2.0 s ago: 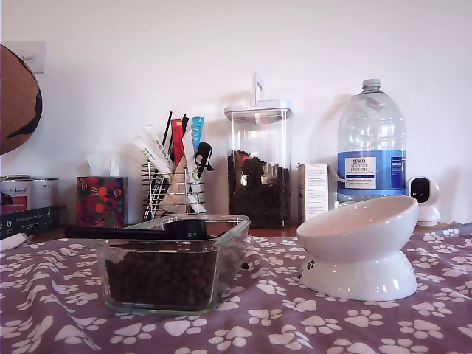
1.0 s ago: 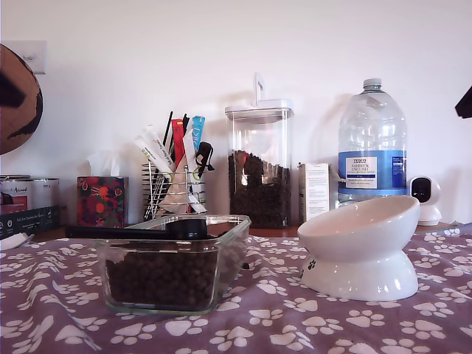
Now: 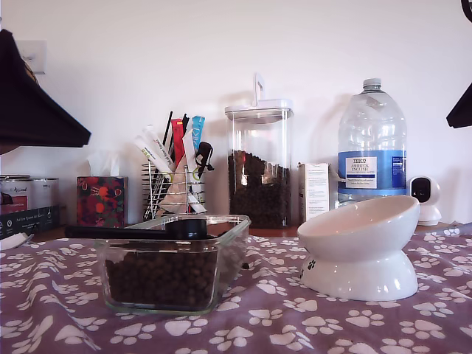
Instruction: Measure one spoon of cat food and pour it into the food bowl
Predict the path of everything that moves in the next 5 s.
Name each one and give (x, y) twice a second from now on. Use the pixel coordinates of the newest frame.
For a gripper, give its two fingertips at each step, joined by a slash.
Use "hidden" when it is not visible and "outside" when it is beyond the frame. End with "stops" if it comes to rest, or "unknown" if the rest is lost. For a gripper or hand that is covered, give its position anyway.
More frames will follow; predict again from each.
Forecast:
black measuring spoon: (147, 232) (147, 232) (147, 232) (147, 232) (147, 232) (147, 232) (147, 232) (149, 228) (153, 219) (164, 196) (164, 198)
left gripper: (85, 144)/(89, 136) (105, 180)/(76, 190) (91, 189)/(57, 198) (97, 181)/(63, 192) (109, 217)/(113, 207) (105, 229)/(111, 217) (113, 233)/(110, 222) (114, 231)/(111, 222) (116, 220)/(113, 212) (128, 196)/(125, 189) (132, 187)/(133, 179)

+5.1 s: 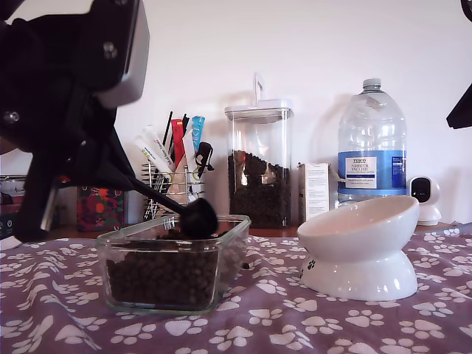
black measuring spoon: (164, 201) (157, 183) (154, 194) (153, 198) (153, 195) (148, 203) (148, 213) (149, 228) (150, 236) (148, 233) (147, 233)
left gripper: (133, 186)/(134, 178) (127, 159)/(133, 153) (133, 178)/(140, 168) (137, 182)/(145, 171) (140, 177)/(148, 167) (132, 175)/(138, 168) (120, 184)/(126, 179) (106, 217)/(112, 208) (100, 247)/(103, 227) (100, 260)/(96, 222) (94, 233)/(78, 213)
right gripper: (447, 118)/(452, 127) (443, 111)/(448, 119) stops

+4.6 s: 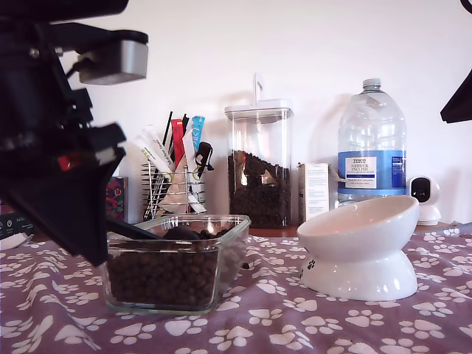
black measuring spoon: (147, 233) (147, 233) (147, 233) (147, 233) (147, 233) (147, 233) (153, 234) (143, 229) (142, 221) (155, 214) (166, 201)
left gripper: (100, 263)/(94, 221) (93, 226)/(73, 211) (85, 189)/(52, 200) (111, 179)/(100, 179) (139, 210)/(144, 202) (148, 240)/(148, 229) (138, 240)/(138, 231) (119, 232)/(123, 224) (121, 220)/(121, 217) (139, 208)/(129, 213) (147, 192)/(136, 200)

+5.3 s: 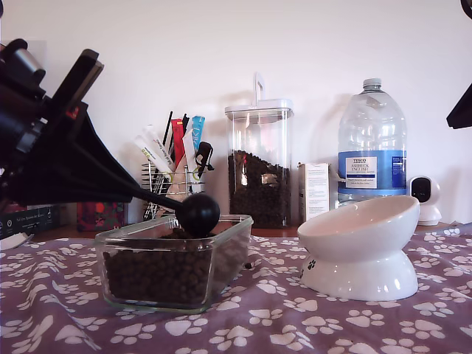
black measuring spoon: (162, 201) (169, 216) (161, 228) (160, 227) (158, 227) (156, 226) (154, 225) (150, 222) (147, 220) (149, 223) (152, 224)
left gripper: (140, 191)/(131, 199) (148, 209)/(141, 218) (143, 222)/(134, 231) (141, 220)/(131, 227) (136, 221)/(129, 221) (131, 222)/(126, 216) (126, 222)/(128, 213) (119, 217)/(123, 207) (112, 212)/(118, 202) (110, 217)/(117, 207) (110, 216)/(118, 206)
right gripper: (447, 119)/(452, 128) (446, 117)/(451, 125) (446, 117)/(451, 125) (446, 116)/(450, 125) (445, 115)/(450, 124) (445, 114)/(449, 122) (445, 114)/(449, 122) (444, 113)/(449, 122) (443, 112)/(448, 121) (441, 108)/(446, 117) (439, 104)/(444, 113)

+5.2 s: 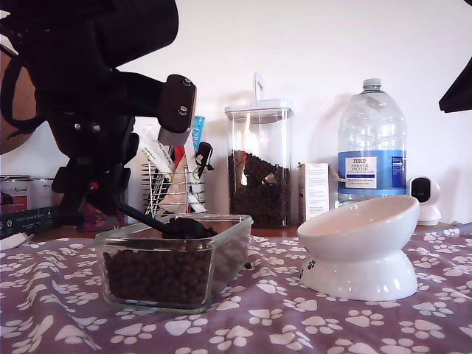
black measuring spoon: (153, 223) (157, 212) (164, 181) (179, 140) (219, 118) (279, 113) (316, 144) (344, 160) (330, 165) (330, 168) (337, 177)
left gripper: (111, 214)/(119, 204) (115, 204)/(123, 193) (124, 171)/(130, 159) (137, 129)/(143, 116) (176, 110)/(182, 97) (234, 108)/(238, 95) (271, 146)/(275, 132) (295, 171)/(299, 156) (303, 180)/(301, 165) (307, 182)/(302, 169) (317, 189)/(308, 186)
right gripper: (439, 103)/(443, 111) (439, 101)/(443, 110) (439, 101)/(443, 110) (439, 101)/(443, 110) (439, 101)/(443, 110) (439, 101)/(443, 109) (442, 90)/(447, 98) (446, 73)/(453, 82) (464, 72)/(471, 80) (461, 68)/(468, 77) (458, 66)/(466, 74)

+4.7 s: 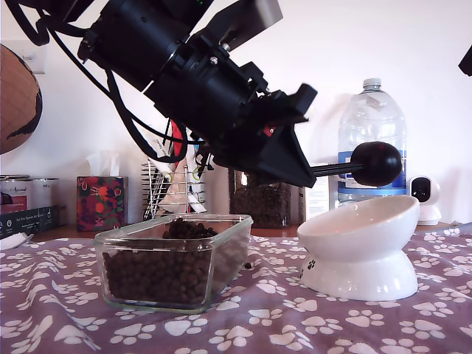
black measuring spoon: (335, 170) (339, 182) (331, 176) (322, 170) (328, 169) (330, 168) (334, 153) (257, 145) (183, 168) (162, 210) (156, 230)
left gripper: (312, 183)/(305, 170) (321, 193)/(310, 197) (315, 182)/(305, 190) (308, 171)/(300, 182) (314, 167)/(308, 178) (316, 164)/(311, 174) (318, 150)/(312, 161) (235, 143)/(228, 148) (154, 163)/(154, 159) (130, 206)/(135, 197) (128, 232)/(134, 217)
right gripper: (459, 66)/(467, 74) (458, 66)/(466, 74) (455, 63)/(464, 72) (453, 60)/(461, 69) (453, 60)/(461, 69) (453, 60)/(461, 69) (452, 60)/(460, 69) (452, 60)/(460, 69) (452, 59)/(460, 68) (449, 65)/(458, 73) (446, 71)/(453, 80)

